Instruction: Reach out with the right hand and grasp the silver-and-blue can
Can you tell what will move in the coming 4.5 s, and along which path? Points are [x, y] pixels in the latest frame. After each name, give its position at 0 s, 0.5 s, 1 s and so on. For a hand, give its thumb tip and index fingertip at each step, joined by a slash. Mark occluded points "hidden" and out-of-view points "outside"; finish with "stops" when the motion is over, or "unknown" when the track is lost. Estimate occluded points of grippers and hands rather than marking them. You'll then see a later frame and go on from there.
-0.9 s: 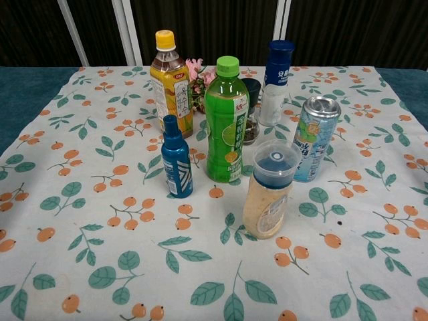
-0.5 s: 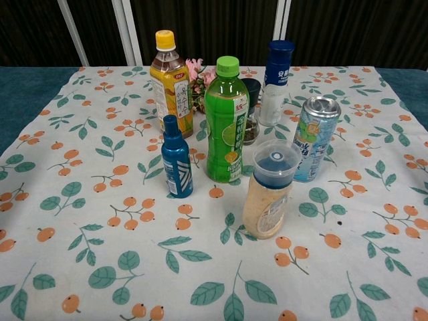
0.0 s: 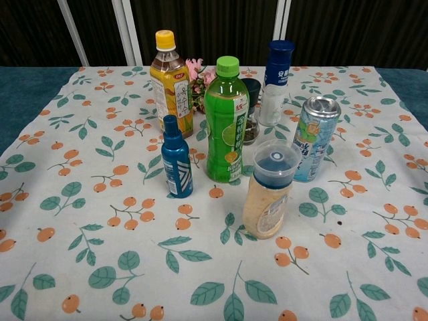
silver-and-blue can: [315, 139] [315, 139] [315, 139] [315, 139] [315, 139] [315, 139] [315, 139] [320, 143] [325, 144] [342, 112]
right robot hand: outside outside [376, 134]/[381, 82] [345, 142]/[352, 90] [318, 143]/[325, 90] [307, 141]/[313, 91] [303, 152]/[310, 104] [304, 159]/[312, 118] [308, 155]/[318, 119] [325, 124]/[336, 88]

